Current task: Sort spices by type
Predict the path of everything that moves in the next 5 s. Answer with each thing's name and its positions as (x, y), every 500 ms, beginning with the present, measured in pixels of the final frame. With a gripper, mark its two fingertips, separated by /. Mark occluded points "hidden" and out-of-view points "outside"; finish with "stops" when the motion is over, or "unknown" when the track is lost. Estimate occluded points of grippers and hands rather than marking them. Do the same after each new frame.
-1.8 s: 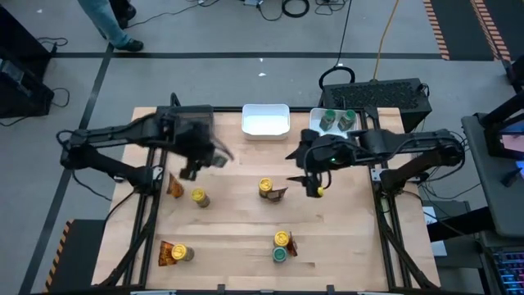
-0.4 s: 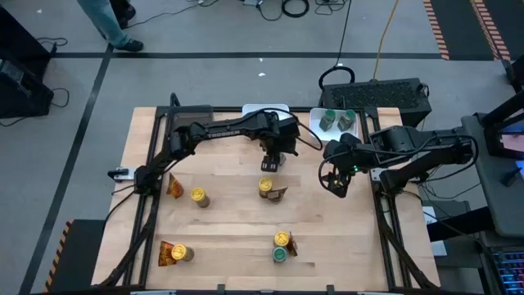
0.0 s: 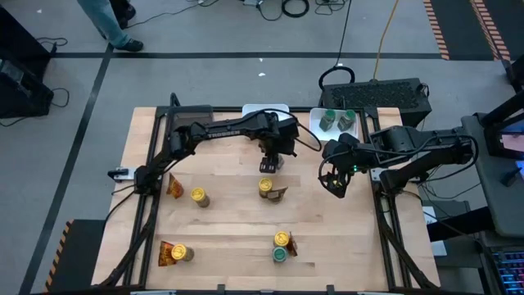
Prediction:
robot's left gripper: (276, 152)/(274, 163) (274, 153)/(272, 164) (271, 156)/(269, 167) (273, 156)/(271, 167) (274, 154)/(271, 168) (271, 143)/(268, 158) (250, 102)/(252, 119) (204, 97)/(207, 117) (191, 121)/(195, 138) (204, 145)/(206, 159) (215, 146)/(215, 161)
robot's right gripper: (319, 178)/(323, 163) (318, 178)/(323, 163) (318, 178)/(323, 163) (318, 178)/(323, 163) (318, 178)/(323, 163) (318, 178)/(322, 163) (307, 177)/(310, 160) (281, 171)/(283, 155) (266, 165)/(270, 151) stops

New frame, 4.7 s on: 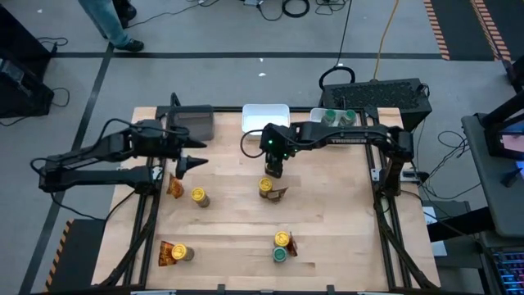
robot's left gripper: (208, 146)/(209, 161) (216, 148)/(216, 163) (216, 148)/(217, 163) (216, 148)/(217, 162) (216, 146)/(217, 160) (216, 140)/(218, 154) (215, 138)/(218, 151) (218, 139)/(222, 152) stops
robot's right gripper: (266, 164)/(271, 151) (266, 165)/(271, 153) (267, 168)/(272, 156) (268, 166)/(271, 158) (270, 159)/(274, 151) (299, 133)/(304, 125) (329, 125)/(337, 120) (338, 127)/(347, 124) (341, 126)/(350, 124) stops

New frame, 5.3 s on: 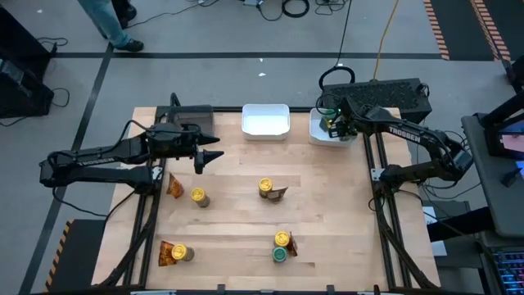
robot's left gripper: (221, 140)/(224, 153) (221, 140)/(224, 153) (221, 141)/(224, 153) (221, 141)/(224, 153) (221, 141)/(224, 153) (221, 140)/(224, 153) (222, 145)/(224, 158) (222, 152)/(222, 166) stops
robot's right gripper: (341, 129)/(351, 127) (339, 129)/(352, 127) (340, 127)/(352, 125) (335, 110)/(346, 110) (304, 129)/(311, 124) (281, 160)/(283, 147) (265, 205)/(262, 190) (267, 256)/(259, 240) (278, 264)/(268, 250) (282, 263)/(272, 250) (282, 264)/(272, 251)

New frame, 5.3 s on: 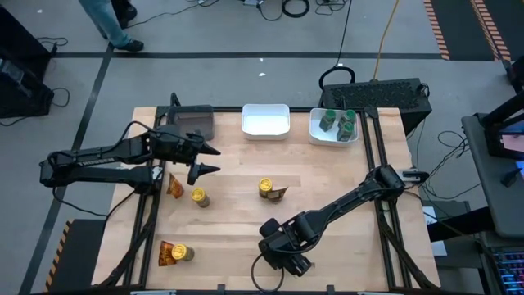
green-lidded spice jar: hidden hidden hidden hidden (274, 171) hidden hidden hidden hidden hidden (331, 131)
robot's left gripper: (221, 154)/(220, 169) (221, 155)/(220, 170) (221, 155)/(220, 170) (220, 155)/(220, 170) (220, 155)/(220, 170) (219, 149)/(221, 163) (217, 144)/(222, 157) stops
robot's right gripper: (282, 262)/(273, 250) (281, 259)/(273, 250) (276, 252)/(269, 243) (260, 217)/(255, 205) (280, 161)/(281, 150) (305, 122)/(309, 113) (320, 117)/(325, 109) (324, 127)/(330, 120) (327, 130)/(333, 125) stops

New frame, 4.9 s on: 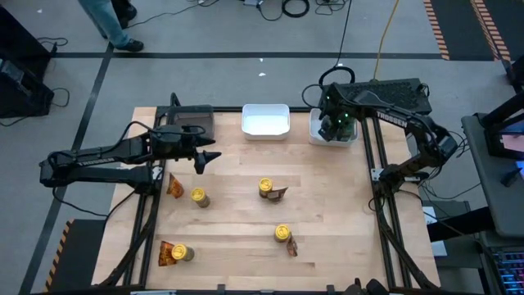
robot's left gripper: (216, 142)/(222, 153) (216, 142)/(222, 153) (216, 142)/(222, 153) (216, 142)/(222, 153) (216, 142)/(222, 153) (216, 142)/(222, 153) (217, 143)/(222, 155) (221, 150)/(222, 165) (232, 156)/(231, 169) (231, 162)/(231, 175) (226, 164)/(229, 177)
robot's right gripper: (326, 131)/(334, 123) (321, 113)/(331, 105) (321, 111)/(329, 105) (323, 110)/(325, 109) (326, 114)/(326, 114) (319, 110)/(319, 110) (291, 135)/(291, 135) (277, 186)/(277, 186) (276, 199)/(276, 195) (275, 194)/(275, 185) (276, 199)/(275, 190)

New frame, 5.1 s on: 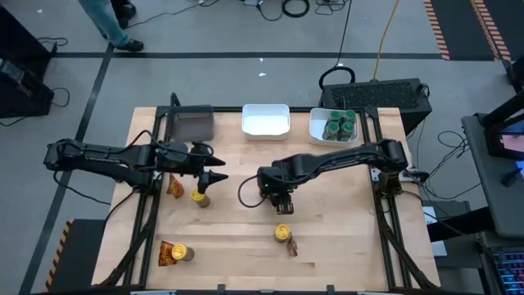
orange spice packet: hidden (276, 195) hidden hidden (278, 156) (271, 161) (264, 167) stops
robot's left gripper: (226, 164)/(229, 177) (226, 164)/(229, 176) (226, 163)/(229, 176) (226, 163)/(228, 176) (226, 162)/(229, 175) (225, 161)/(229, 174) (225, 159)/(229, 171) (229, 157)/(233, 170) (243, 152)/(246, 167) (248, 155)/(253, 165) (250, 151)/(256, 161)
robot's right gripper: (276, 199)/(275, 190) (274, 194)/(274, 191) (277, 193)/(277, 193) (281, 183)/(281, 183) (279, 159)/(279, 159) (273, 126)/(273, 126) (275, 108)/(275, 108) (278, 145)/(278, 145) (279, 163)/(279, 163) (294, 164)/(294, 164) (301, 165)/(301, 165)

